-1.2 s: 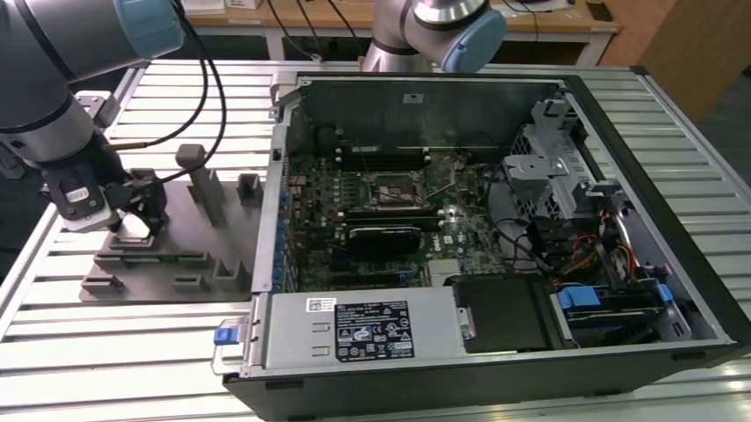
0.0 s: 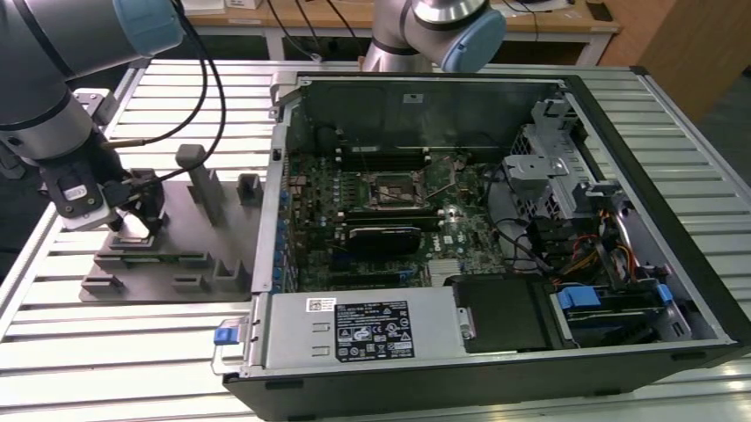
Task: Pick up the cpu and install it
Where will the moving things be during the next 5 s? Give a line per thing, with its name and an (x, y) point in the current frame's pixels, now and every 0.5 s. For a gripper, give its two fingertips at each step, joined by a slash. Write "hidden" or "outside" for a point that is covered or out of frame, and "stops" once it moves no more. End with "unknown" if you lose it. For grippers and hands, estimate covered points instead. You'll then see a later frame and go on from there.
silver square CPU: (136, 226) (136, 226) (136, 226) (136, 226) (136, 226) (135, 225) (133, 223) (131, 221) (130, 219) (127, 215) (123, 211)
gripper: (159, 229)/(125, 229) (157, 230)/(127, 229) (159, 229)/(124, 228) (160, 230)/(124, 229) (160, 230)/(124, 229) (159, 230)/(125, 229) (158, 230)/(127, 230) (158, 230)/(127, 229) (155, 226)/(124, 225) (152, 222)/(120, 221) (148, 216)/(116, 216)

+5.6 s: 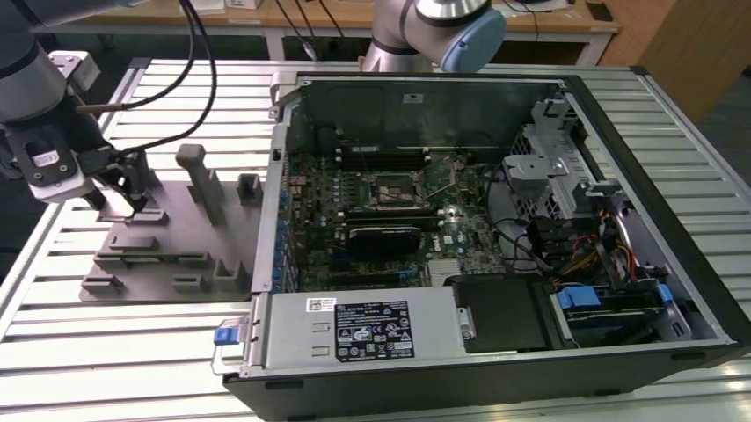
silver square CPU: (119, 205) (114, 200) (110, 195) (106, 190) (101, 184) (95, 176) (90, 170) (83, 162) (77, 155) (71, 147) (64, 139)
gripper: (144, 211)/(111, 210) (141, 206)/(108, 205) (138, 201)/(103, 200) (134, 195)/(99, 194) (130, 190)/(94, 189) (126, 184)/(90, 183) (121, 177)/(84, 176) (116, 169)/(78, 168) (111, 162)/(72, 161) (106, 155)/(67, 154) (101, 148)/(61, 147)

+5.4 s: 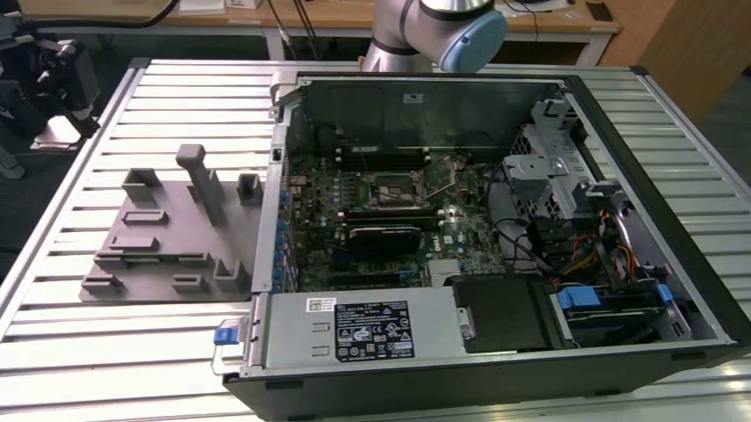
silver square CPU: (59, 132) (51, 124) (48, 119) (52, 119) (56, 118) (67, 118) (79, 118) (90, 118) (103, 118) (115, 118) (127, 117)
gripper: (97, 142)/(56, 140) (91, 133)/(49, 132) (87, 127)/(44, 126) (87, 127)/(45, 126) (96, 127)/(53, 126) (107, 127)/(64, 126) (118, 127)/(75, 126) (129, 127)/(87, 126) (140, 127)/(98, 126) (150, 127)/(108, 126) (162, 127)/(120, 126)

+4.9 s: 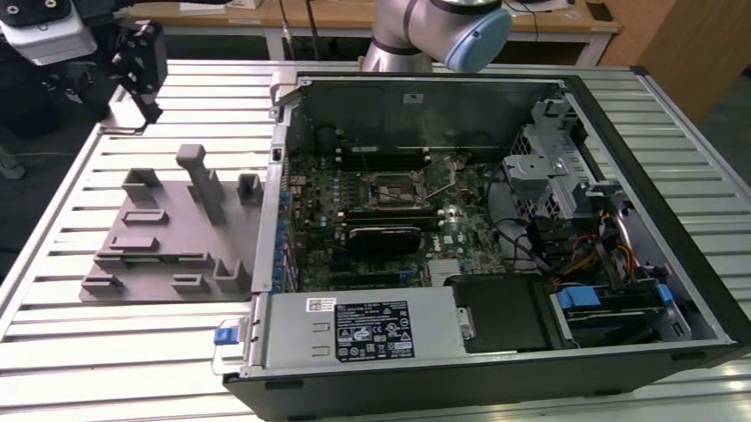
silver square CPU: (124, 117) (137, 117) (150, 117) (162, 117) (174, 117) (186, 117) (197, 117) (208, 117) (218, 117) (231, 117) (240, 117)
gripper: (159, 127)/(117, 126) (171, 127)/(129, 126) (183, 127)/(141, 126) (196, 127)/(154, 126) (207, 127)/(166, 126) (217, 127)/(176, 126) (227, 127)/(186, 126) (237, 127)/(196, 126) (248, 127)/(207, 126) (259, 127)/(218, 126) (270, 127)/(229, 126)

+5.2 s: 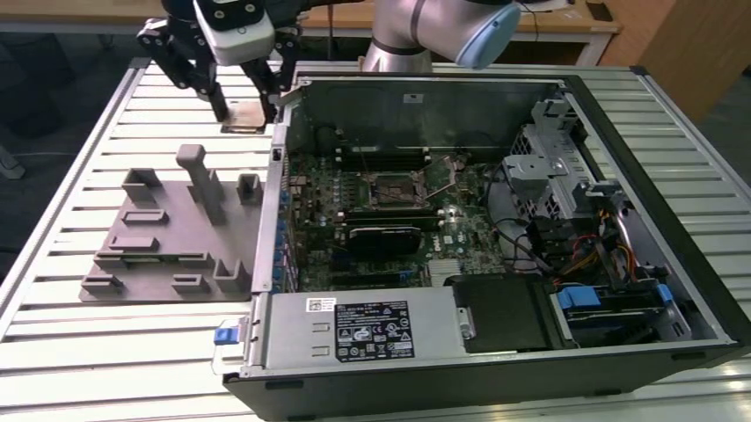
silver square CPU: (244, 117) (255, 117) (268, 117) (282, 117) (295, 116) (310, 116) (324, 117) (338, 117) (351, 118) (363, 118) (374, 119)
gripper: (274, 127)/(233, 126) (284, 127)/(244, 126) (296, 127)/(255, 126) (307, 127)/(267, 126) (319, 127)/(279, 126) (333, 127)/(293, 126) (345, 127)/(306, 126) (359, 127)/(320, 126) (374, 127)/(335, 126) (387, 128)/(348, 126) (399, 128)/(361, 126)

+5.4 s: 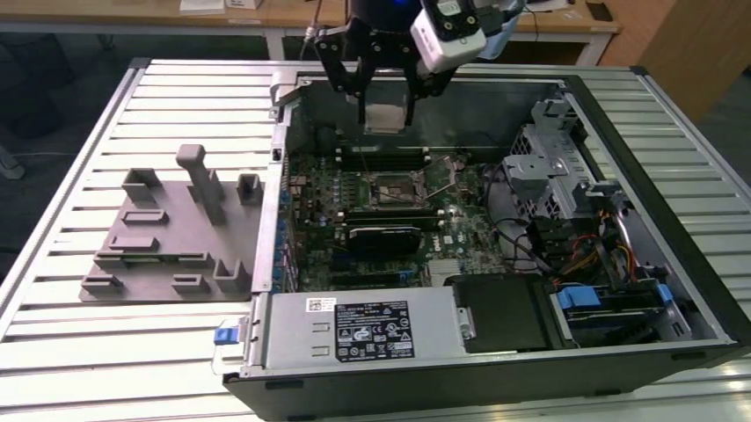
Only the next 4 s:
silver square CPU: (384, 120) (386, 125) (389, 130) (392, 135) (394, 141) (397, 145) (399, 150) (402, 154) (404, 159)
gripper: (405, 130)/(366, 128) (407, 135)/(369, 134) (408, 141)/(371, 139) (410, 146)/(373, 144) (412, 150)/(376, 148) (415, 153)/(379, 152) (418, 157)/(383, 156) (420, 162)/(385, 161) (422, 167)/(388, 165)

